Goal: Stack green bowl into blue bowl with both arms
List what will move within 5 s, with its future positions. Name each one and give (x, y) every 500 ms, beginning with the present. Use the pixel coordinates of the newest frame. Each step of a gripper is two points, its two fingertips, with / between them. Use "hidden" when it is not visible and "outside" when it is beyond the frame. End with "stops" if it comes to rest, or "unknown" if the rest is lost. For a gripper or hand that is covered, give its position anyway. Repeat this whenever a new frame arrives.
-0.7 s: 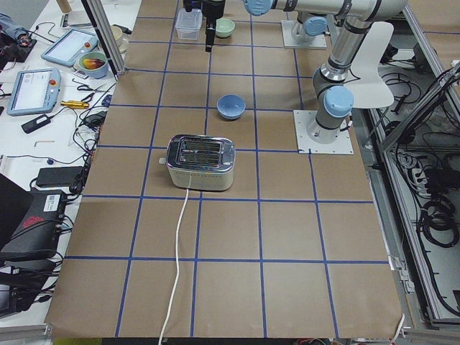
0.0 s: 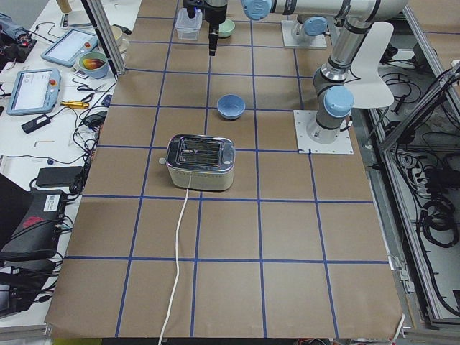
blue bowl: (231, 107) (231, 107) (231, 107) (229, 98) (226, 85) (224, 73) (223, 71) (222, 69) stops
green bowl: (223, 28) (223, 28) (223, 28) hidden hidden hidden hidden hidden hidden (215, 34) (220, 50)
left gripper: (212, 56)/(213, 52) (221, 77)/(222, 74) (231, 99)/(232, 95) (231, 95)/(232, 91) (227, 81)/(228, 77) (223, 67)/(224, 64) (218, 61)/(219, 58) (213, 55)/(214, 52) (207, 52)/(208, 48) (204, 55)/(205, 51) (210, 56)/(211, 52)
right gripper: outside outside outside outside outside (220, 23)/(220, 18) (219, 21)/(219, 17) (218, 19)/(218, 15) (216, 18)/(216, 16) (214, 28)/(214, 25) (219, 44)/(219, 41)

